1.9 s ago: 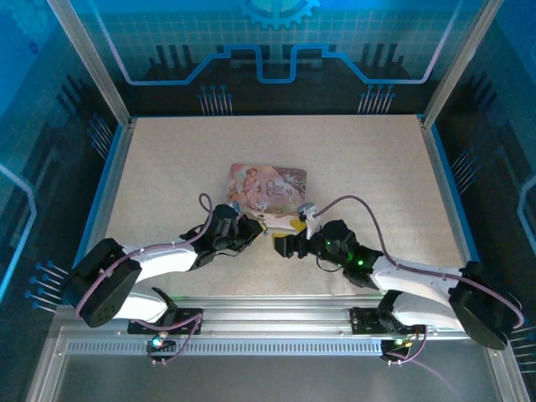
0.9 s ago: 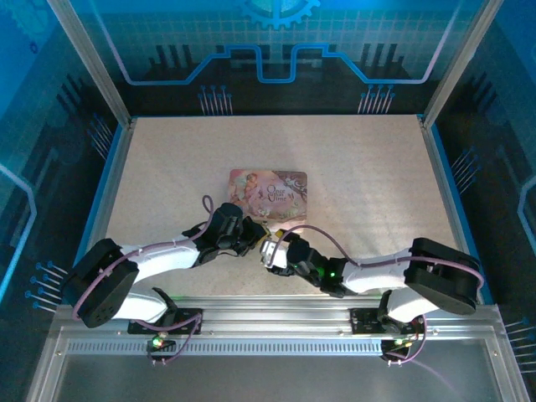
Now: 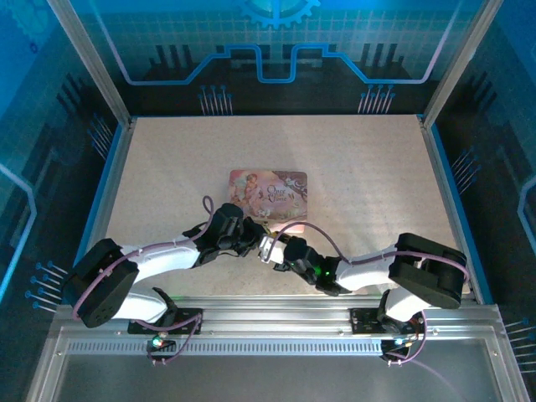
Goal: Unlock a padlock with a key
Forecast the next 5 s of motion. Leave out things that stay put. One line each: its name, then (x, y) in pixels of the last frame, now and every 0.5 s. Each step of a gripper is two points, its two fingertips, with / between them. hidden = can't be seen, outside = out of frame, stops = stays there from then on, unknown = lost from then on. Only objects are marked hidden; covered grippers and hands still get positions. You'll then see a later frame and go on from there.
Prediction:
robot's left gripper: (265, 230)/(265, 229) (265, 230)/(266, 229) (266, 230)/(266, 229) (266, 228)/(267, 227) (266, 228)/(267, 227) (266, 228)/(267, 228) (265, 231)/(269, 226) (260, 234)/(269, 223) (247, 230)/(257, 218) (231, 232)/(244, 218) (213, 232)/(229, 217)

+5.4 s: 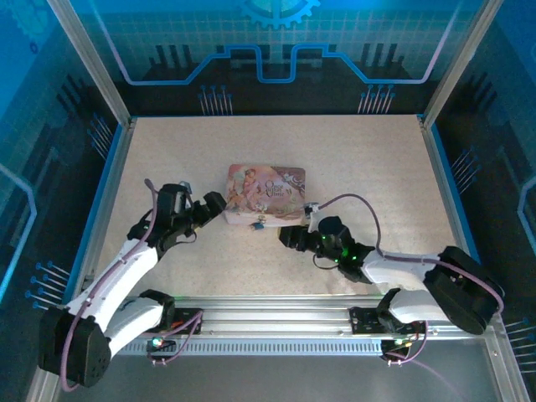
small blue padlock: (259, 225) (259, 225) (259, 225) (266, 229) (272, 231) (272, 231) (272, 231) (270, 231) stops
small silver key: (253, 228) (253, 228) (253, 228) (261, 233) (267, 236) (267, 236) (267, 236) (266, 236) stops
robot's left gripper: (196, 215)/(218, 199) (203, 197)/(221, 187) (216, 199)/(229, 191) (223, 211)/(234, 203) (218, 219)/(230, 210) (234, 203)/(248, 196) (246, 203)/(260, 196) stops
robot's right gripper: (281, 227)/(290, 227) (282, 227)/(295, 227) (276, 228)/(290, 228) (283, 217)/(297, 217) (289, 218)/(302, 216) (284, 226)/(296, 224) (276, 231)/(286, 229) (274, 229)/(282, 227) (270, 228)/(277, 226) (269, 228)/(275, 226) (270, 229)/(273, 228)

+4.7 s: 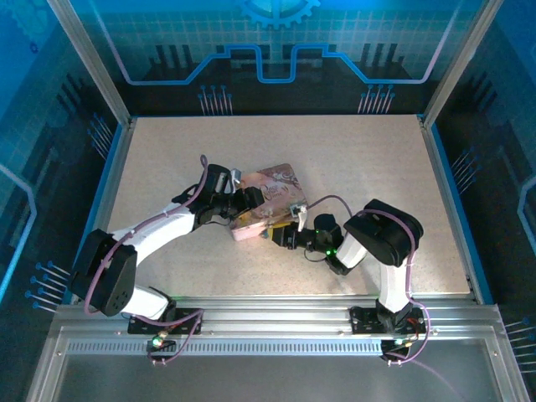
small blue padlock: (266, 233) (267, 234) (267, 235) (269, 235) (273, 235) (277, 232) (281, 231) (286, 230) stops
small silver key: (262, 236) (263, 239) (264, 242) (267, 242) (270, 241) (272, 239) (276, 237) (280, 235) stops
robot's left gripper: (248, 203)/(262, 196) (248, 203)/(262, 197) (248, 204)/(261, 197) (246, 208)/(260, 201) (251, 216)/(265, 209) (257, 219)/(270, 213) (257, 219)/(271, 212) (257, 219)/(273, 212) (248, 219)/(267, 212) (221, 208)/(244, 198) (180, 198)/(207, 187)
robot's right gripper: (269, 228)/(274, 227) (271, 229)/(272, 229) (272, 229)/(272, 229) (276, 228)/(276, 228) (280, 228)/(280, 228) (282, 226)/(282, 226) (284, 224)/(285, 224) (290, 218)/(290, 218) (295, 215)/(295, 216) (314, 213)/(324, 215) (352, 207)/(381, 211)

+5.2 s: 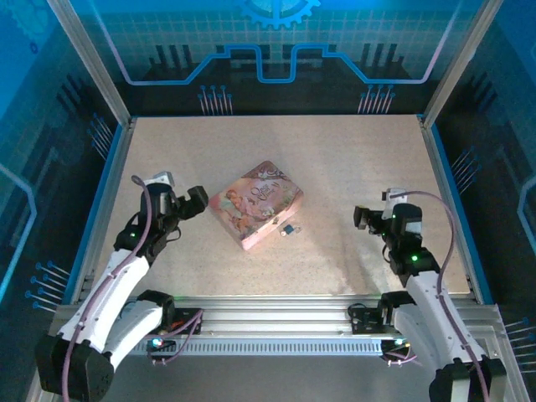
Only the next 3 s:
robot's left gripper: (166, 200)/(195, 189) (153, 209)/(183, 200) (152, 206)/(182, 197) (158, 201)/(188, 195) (167, 191)/(197, 189) (169, 179)/(198, 178) (169, 183)/(197, 182)
robot's right gripper: (364, 206)/(395, 210) (360, 204)/(389, 206) (351, 194)/(378, 194) (350, 186)/(377, 185) stops

